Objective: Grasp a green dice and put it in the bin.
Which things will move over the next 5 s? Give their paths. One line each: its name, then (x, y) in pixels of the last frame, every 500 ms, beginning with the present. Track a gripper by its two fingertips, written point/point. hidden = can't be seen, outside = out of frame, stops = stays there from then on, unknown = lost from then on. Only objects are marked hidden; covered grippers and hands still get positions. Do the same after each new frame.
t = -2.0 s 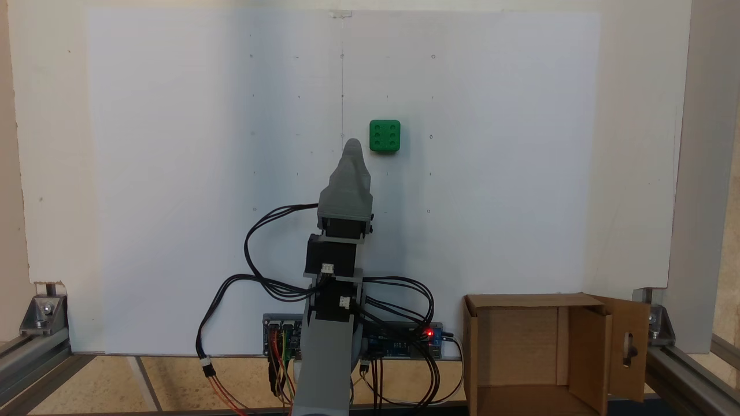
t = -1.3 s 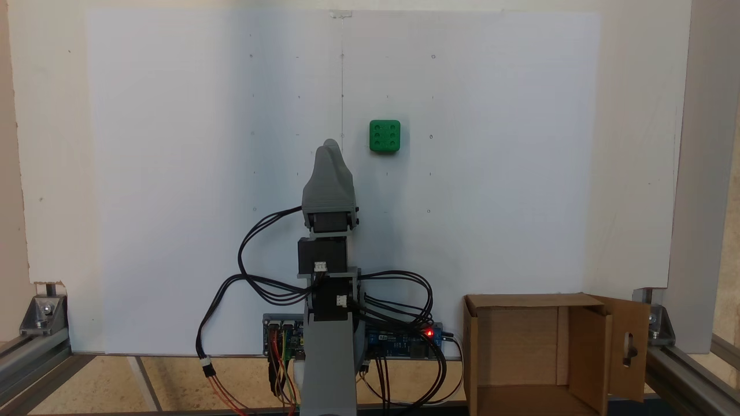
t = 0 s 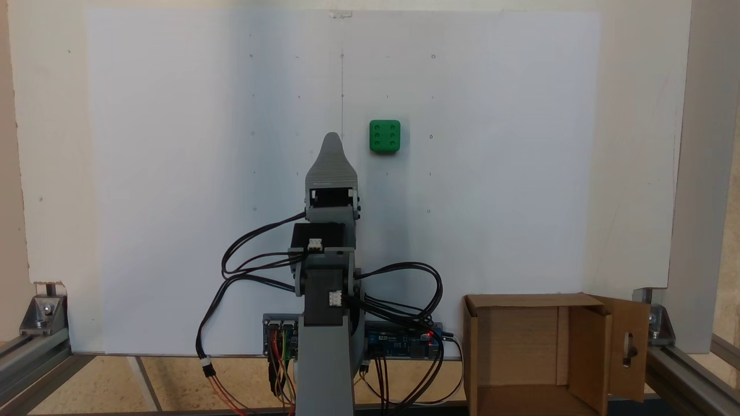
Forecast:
gripper: (333, 128)/(335, 166) (342, 144)/(340, 189) (375, 108)/(364, 158) (376, 96)/(373, 148) (373, 96)/(374, 147) (373, 101)/(374, 150) (376, 103)/(374, 150) (381, 99)/(376, 146) (380, 101)/(376, 147) (384, 102)/(379, 147) (387, 102)/(383, 147)

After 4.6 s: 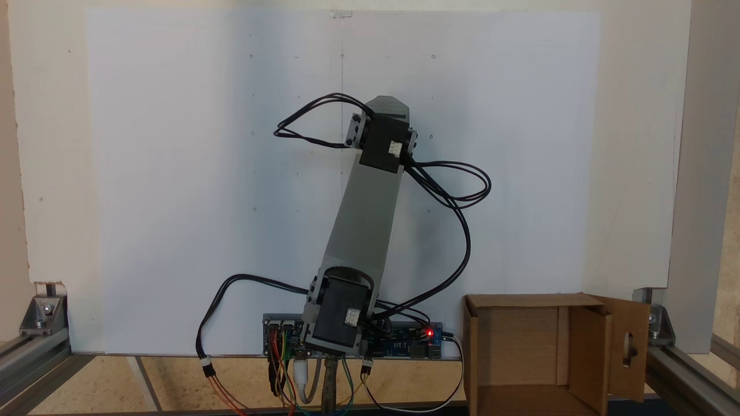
green dice: hidden hidden hidden hidden hidden hidden hidden (518, 296) (543, 360) (556, 353) (550, 352)
gripper: (385, 102)/(380, 147) (387, 103)/(382, 147) (387, 103)/(383, 145) (389, 104)/(385, 142) (391, 120)/(388, 142) (390, 120)/(386, 143) (424, 142)/(413, 166) (549, 311)/(522, 317) (573, 364)/(549, 364) (607, 370)/(558, 368) (633, 239)/(570, 245)

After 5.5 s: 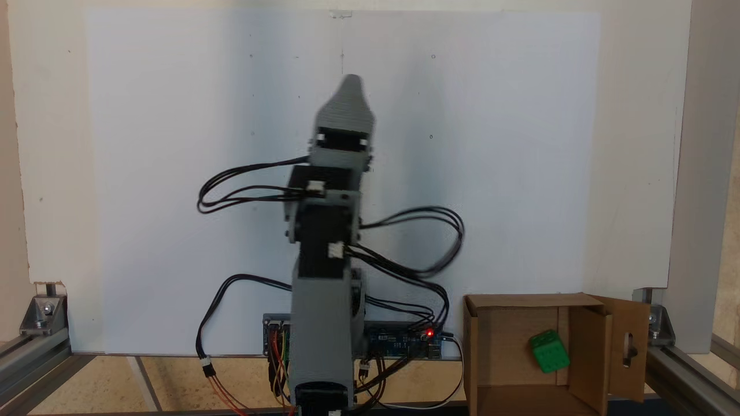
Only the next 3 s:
gripper: (345, 69)/(338, 118) (369, 86)/(358, 120) (353, 108)/(347, 118) (345, 137)/(341, 130) (345, 153)/(341, 145) stops

